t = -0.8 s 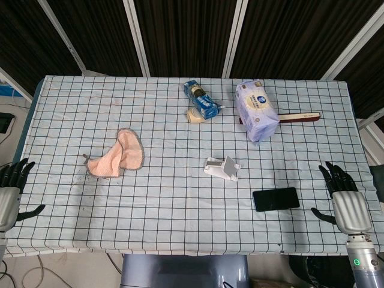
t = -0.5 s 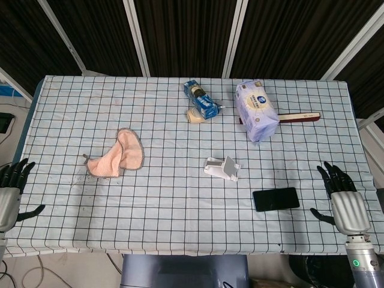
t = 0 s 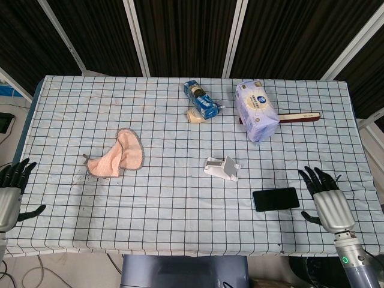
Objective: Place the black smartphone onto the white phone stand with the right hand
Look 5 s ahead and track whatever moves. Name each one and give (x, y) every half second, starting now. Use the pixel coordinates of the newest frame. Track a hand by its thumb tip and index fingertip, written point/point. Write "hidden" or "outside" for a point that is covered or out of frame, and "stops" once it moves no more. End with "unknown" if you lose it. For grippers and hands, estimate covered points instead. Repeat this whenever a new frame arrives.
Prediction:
black smartphone: (276, 199) (276, 199) (276, 199) (276, 199) (276, 199) (276, 200) (276, 201) (270, 194) (256, 176) (246, 164) (241, 162)
right robot hand: (301, 212)/(298, 170) (284, 217)/(274, 181) (280, 215)/(271, 183) (277, 213)/(268, 185) (276, 212)/(268, 186) (276, 212)/(268, 188) (275, 212)/(268, 189) (267, 205)/(264, 182) (251, 187)/(255, 165) (240, 173)/(246, 154) (234, 170)/(241, 152)

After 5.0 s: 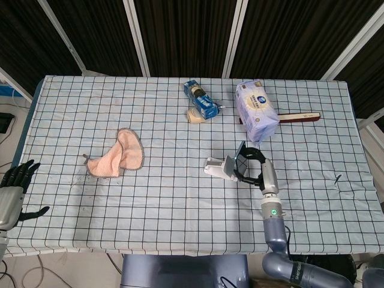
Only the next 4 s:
black smartphone: (241, 162) (235, 161) (234, 162) (233, 163) (233, 163) (231, 164) (226, 163) stops
right robot hand: (234, 170)/(241, 152) (229, 170)/(235, 152) (228, 170)/(234, 152) (227, 170)/(233, 152) (227, 171)/(233, 152) (224, 173)/(231, 153) (220, 177)/(230, 152) (221, 178)/(240, 143) (258, 190)/(272, 150)

